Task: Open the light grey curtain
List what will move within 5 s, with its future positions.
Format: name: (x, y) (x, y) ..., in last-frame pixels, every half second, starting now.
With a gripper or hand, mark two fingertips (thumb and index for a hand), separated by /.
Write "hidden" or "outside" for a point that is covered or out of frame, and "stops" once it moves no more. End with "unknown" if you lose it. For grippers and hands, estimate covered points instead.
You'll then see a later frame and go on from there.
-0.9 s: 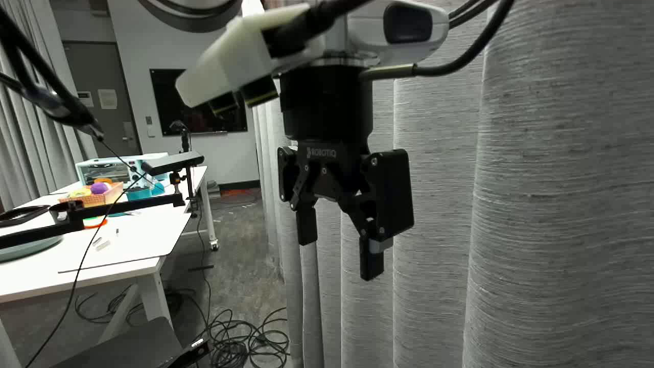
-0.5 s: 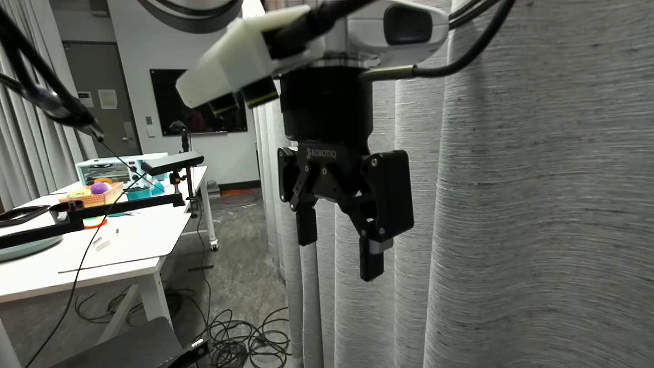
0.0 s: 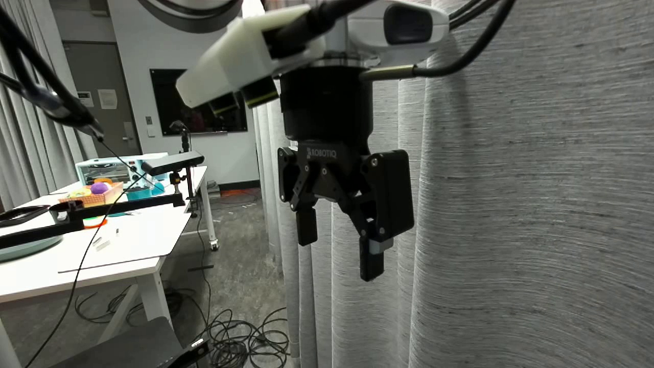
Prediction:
light grey curtain: (462, 182) (462, 182) (462, 182) (462, 182) (462, 182) (462, 182) (462, 182) (461, 182) (436, 180) (384, 177) (344, 176)
black two-finger gripper: (309, 243)/(371, 278) (309, 243)/(371, 278) (337, 226)/(402, 255) (367, 207)/(436, 229) (399, 184)/(469, 200) (437, 147)/(517, 148) (471, 131)/(539, 133) (491, 137)/(505, 139) (466, 135)/(474, 137) (419, 126)/(423, 128) (358, 113)/(362, 114)

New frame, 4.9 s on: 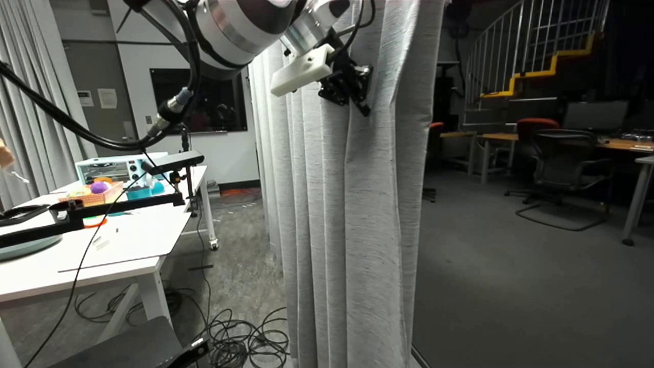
light grey curtain: (347, 176) (324, 176) (308, 180) (296, 186) (291, 186) (294, 184) (299, 185) (307, 184) (307, 183) (302, 183) (299, 183)
black two-finger gripper: (364, 113)/(368, 114) (323, 112)/(326, 113) (290, 110)/(293, 111) (259, 107)/(262, 108) (238, 104)/(241, 105) (234, 104)/(237, 105) (242, 108)/(245, 109) (249, 112)/(252, 113) (244, 112)/(252, 114) (238, 112)/(249, 116) (235, 113)/(247, 117)
human hand: (0, 140)/(5, 146) (9, 130)/(23, 138) (9, 127)/(26, 136) (3, 133)/(15, 142) outside (2, 144)/(13, 154) (1, 148)/(8, 154) outside outside outside outside

